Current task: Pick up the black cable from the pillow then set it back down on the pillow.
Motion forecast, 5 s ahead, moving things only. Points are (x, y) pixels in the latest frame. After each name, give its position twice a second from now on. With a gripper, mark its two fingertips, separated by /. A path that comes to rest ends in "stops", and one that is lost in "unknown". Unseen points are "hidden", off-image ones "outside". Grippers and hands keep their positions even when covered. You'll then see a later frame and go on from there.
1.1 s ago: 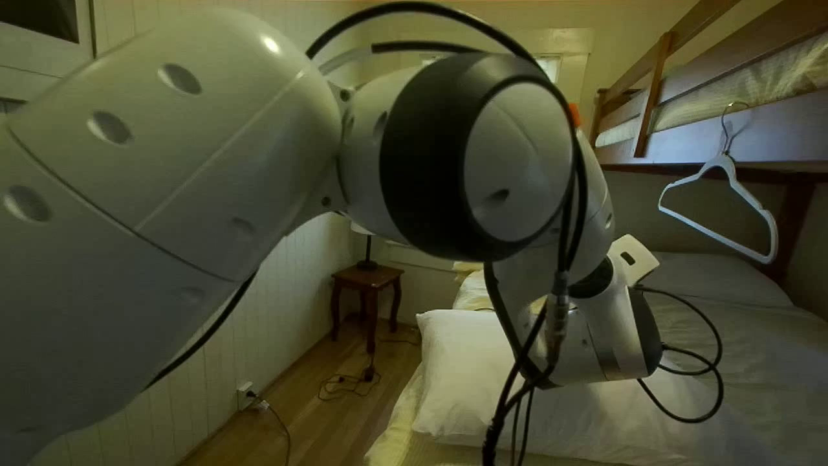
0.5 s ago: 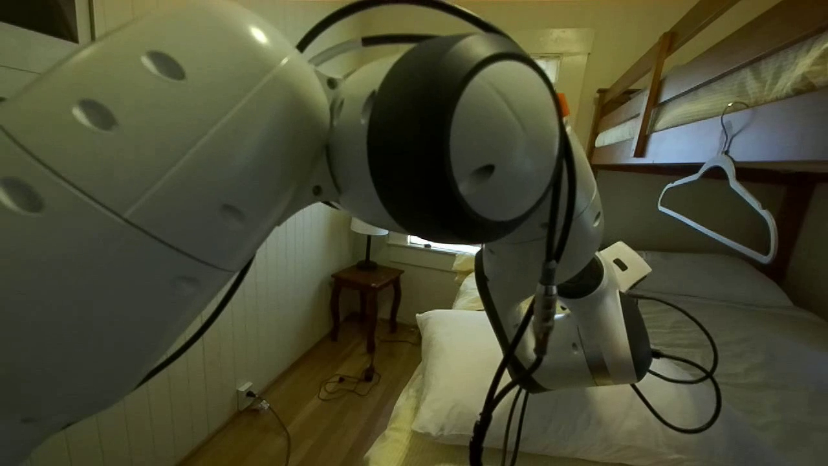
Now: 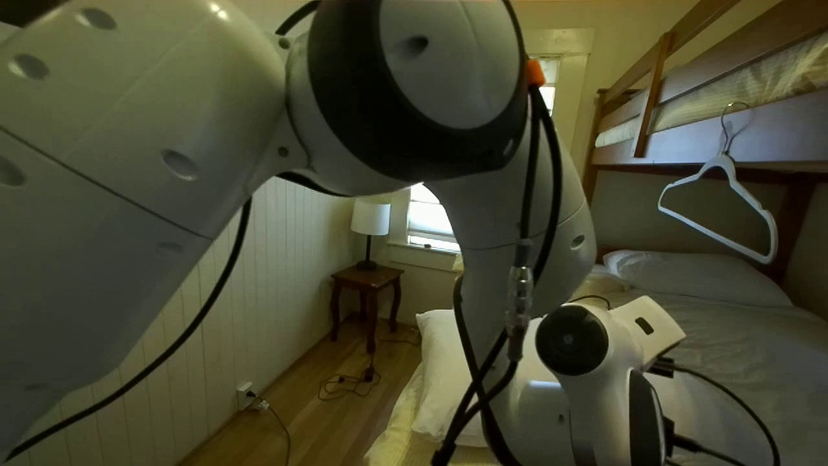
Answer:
gripper: (630, 360)/(626, 359) (613, 386)/(608, 384) (541, 322)/(537, 321) (506, 333)/(503, 332) (524, 321)/(521, 319) (550, 304)/(547, 302) (527, 333)/(524, 332) (508, 314)/(501, 310) (558, 298)/(528, 284) (587, 257)/(549, 239) (598, 258)/(559, 241)

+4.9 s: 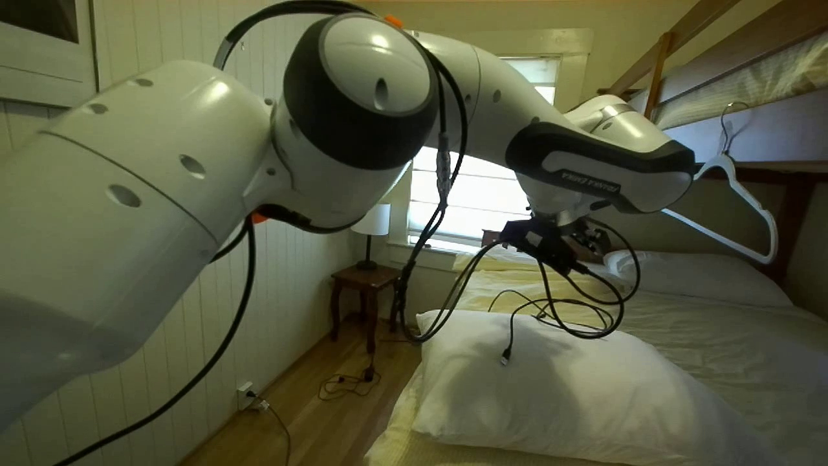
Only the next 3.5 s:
gripper: (591, 255)/(553, 237) (603, 256)/(564, 244) (605, 263)/(564, 255) (590, 291)/(551, 279) (603, 319)/(566, 299) (605, 315)/(569, 294) (572, 319)/(539, 294) (591, 302)/(557, 277)

